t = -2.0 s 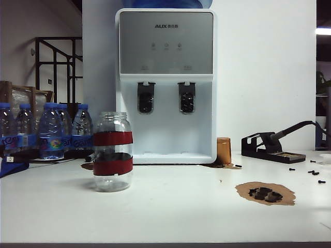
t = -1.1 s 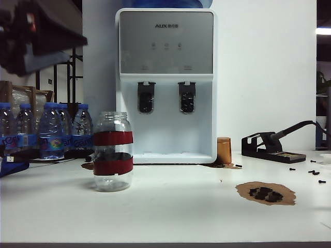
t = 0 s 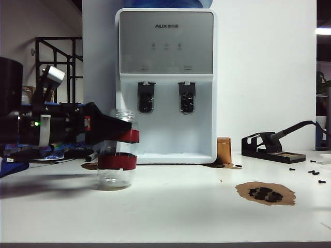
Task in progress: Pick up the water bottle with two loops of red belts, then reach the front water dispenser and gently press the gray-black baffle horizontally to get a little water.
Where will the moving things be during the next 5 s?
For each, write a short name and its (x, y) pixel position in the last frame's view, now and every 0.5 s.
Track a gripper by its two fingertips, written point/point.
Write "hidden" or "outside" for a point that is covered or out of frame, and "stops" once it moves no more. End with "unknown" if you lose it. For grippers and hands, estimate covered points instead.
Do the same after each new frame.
clear bottle with two red bands: (118, 149) (114, 149) (112, 138) (137, 123) (144, 120) (146, 118) (145, 116) (144, 115) (142, 92) (151, 103) (168, 148)
robot's left gripper: (113, 131)/(130, 130) (122, 155)/(139, 155) (113, 148)/(130, 150) (135, 125)/(156, 125) (141, 124)/(161, 123) (140, 120)/(160, 119) (141, 121)/(160, 120) (140, 123)/(160, 122) (141, 95)/(162, 92) (155, 104)/(178, 98) (172, 150)/(199, 148)

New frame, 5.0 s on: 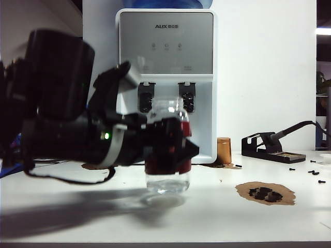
clear bottle with two red bands: (168, 147) (169, 157) (170, 159) (164, 157) (166, 158) (163, 158) stops
robot's left gripper: (172, 147)/(200, 145) (171, 162)/(198, 163) (171, 169)/(198, 171) (159, 187)/(198, 194) (161, 187)/(201, 194) (144, 190)/(177, 202) (132, 194)/(160, 210) (9, 53)/(11, 53) outside outside outside

